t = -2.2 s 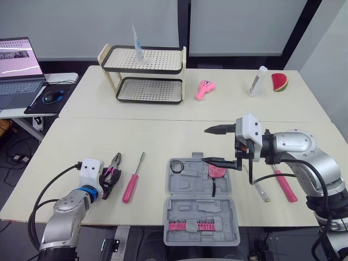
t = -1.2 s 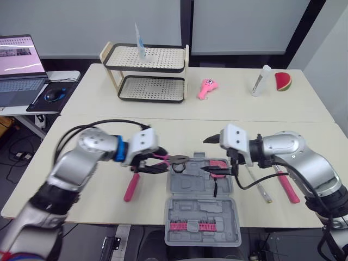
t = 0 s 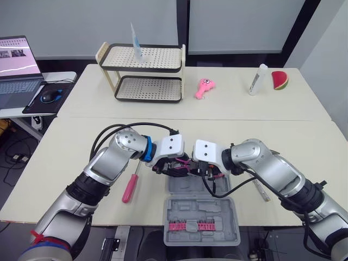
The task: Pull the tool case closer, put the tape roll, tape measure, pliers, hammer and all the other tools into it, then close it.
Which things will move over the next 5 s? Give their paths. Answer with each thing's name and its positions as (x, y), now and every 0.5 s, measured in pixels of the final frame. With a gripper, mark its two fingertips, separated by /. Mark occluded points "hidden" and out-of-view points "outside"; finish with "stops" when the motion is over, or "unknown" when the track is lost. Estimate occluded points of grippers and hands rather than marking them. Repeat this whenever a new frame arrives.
pink and black pliers: (186, 166) (191, 165) (193, 180) (192, 183) stops
left gripper: (189, 159)/(189, 174) (177, 152)/(177, 179) (156, 166)/(154, 195) (156, 166)/(154, 195) (156, 165)/(154, 194) (157, 164)/(156, 193) (162, 161)/(160, 190) (162, 160)/(162, 188) (160, 161)/(161, 189) (135, 159)/(140, 183) (94, 152)/(106, 171)
right gripper: (193, 165)/(191, 171) (204, 163)/(203, 171) (207, 178)/(206, 184) (205, 181)/(204, 187) (203, 181)/(202, 187) (203, 181)/(203, 187) (190, 167)/(191, 181) (190, 172)/(192, 178) (193, 173)/(194, 176) (232, 165)/(230, 174) (295, 153)/(287, 172)

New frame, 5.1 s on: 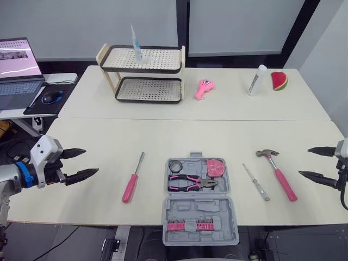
pink and black pliers: (190, 183) (190, 183) (190, 183) (191, 183) (193, 179) (195, 168) (197, 162) (198, 159) stops
grey tool case: (200, 202) (200, 202) (200, 202) (200, 201) (201, 197) (201, 185) (203, 178) (204, 174) stops
black tape roll: (176, 166) (176, 166) (176, 166) (176, 166) (178, 162) (181, 151) (183, 146) stops
pink tape measure: (215, 168) (215, 168) (215, 168) (216, 167) (217, 164) (220, 155) (220, 150) stops
left gripper: (86, 151)/(99, 169) (109, 164)/(116, 180) (156, 196)/(157, 197) (164, 197)/(164, 199) (172, 189)/(173, 190) (175, 177)/(176, 178) (177, 170)/(178, 171) (179, 167)/(179, 168) (180, 166)/(180, 167) (181, 166)/(181, 167) (143, 162)/(149, 167)
right gripper: (307, 151)/(299, 172) (284, 162)/(278, 182) (237, 186)/(237, 193) (231, 191)/(231, 193) (227, 189)/(227, 191) (227, 180)/(227, 181) (227, 174)/(227, 175) (228, 170)/(228, 171) (229, 169)/(229, 170) (230, 170)/(230, 171) (270, 163)/(263, 168)

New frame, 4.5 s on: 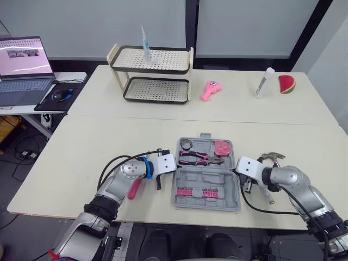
left gripper: (181, 166)/(181, 167) (143, 162)/(149, 167) (105, 157)/(117, 167) (82, 145)/(99, 160) (175, 149)/(177, 178) (199, 155)/(198, 188) (203, 160)/(202, 194) (207, 165)/(206, 200) (203, 171)/(203, 205) (200, 174)/(200, 207) (200, 173)/(198, 207)
right gripper: (230, 170)/(230, 171) (270, 163)/(263, 168) (310, 157)/(296, 165) (339, 150)/(319, 162) (297, 146)/(287, 168) (279, 154)/(273, 177) (264, 168)/(268, 182) (249, 182)/(264, 185) (254, 182)/(263, 184) (258, 182)/(261, 184) (261, 182)/(260, 187)

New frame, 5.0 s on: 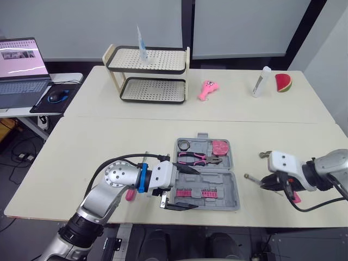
clear tester screwdriver: (262, 184) (263, 189) (259, 184) (259, 184) (259, 184) (254, 180) (223, 171) (205, 175) (198, 175) stops
left gripper: (200, 173)/(198, 207) (214, 166)/(213, 202) (208, 166)/(207, 198) (210, 168)/(208, 202) (210, 170)/(208, 205) (203, 170)/(202, 204) (171, 159)/(173, 188) (156, 161)/(158, 189) (154, 162)/(155, 191) stops
right gripper: (261, 182)/(260, 187) (265, 187)/(260, 189) (263, 179)/(252, 184) (263, 178)/(249, 185) (259, 180)/(252, 184) (256, 177)/(251, 181) (224, 169)/(222, 173) (208, 173)/(207, 177) (200, 173)/(200, 178) stops

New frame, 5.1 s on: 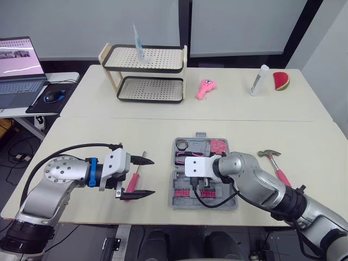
left gripper: (154, 163)/(156, 192) (157, 162)/(158, 190) (157, 162)/(158, 190) (116, 153)/(124, 175) (90, 149)/(102, 166) (120, 139)/(129, 160) (172, 125)/(175, 153) (179, 131)/(181, 160) (186, 136)/(187, 167) (190, 140)/(191, 171) (190, 141)/(191, 172)
right gripper: (199, 173)/(198, 177) (201, 171)/(200, 179) (201, 171)/(201, 179) (257, 156)/(252, 170) (301, 148)/(290, 165) (319, 152)/(303, 168) (319, 158)/(302, 170) (304, 159)/(290, 168) (289, 161)/(278, 166) (277, 162)/(270, 165) (271, 167)/(267, 170)

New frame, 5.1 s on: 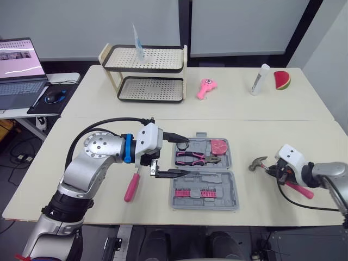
pink-handled hammer: (280, 178) (266, 176) (267, 181) (266, 186) stops
left gripper: (190, 141)/(191, 172) (190, 144)/(191, 175) (189, 144)/(190, 175) (189, 144)/(190, 176) (190, 145)/(190, 176) (190, 146)/(190, 177) (191, 146)/(191, 177) (192, 146)/(192, 178) (194, 147)/(194, 178) (193, 148)/(194, 179) (190, 150)/(192, 181)
right gripper: (269, 167)/(266, 171) (257, 165)/(253, 170) (259, 170)/(255, 173) (261, 174)/(256, 177) (260, 176)/(254, 179) (259, 177)/(254, 179) (262, 176)/(255, 179) (263, 171)/(260, 178) (258, 161)/(271, 176) (253, 172)/(269, 173) (252, 175)/(262, 171)

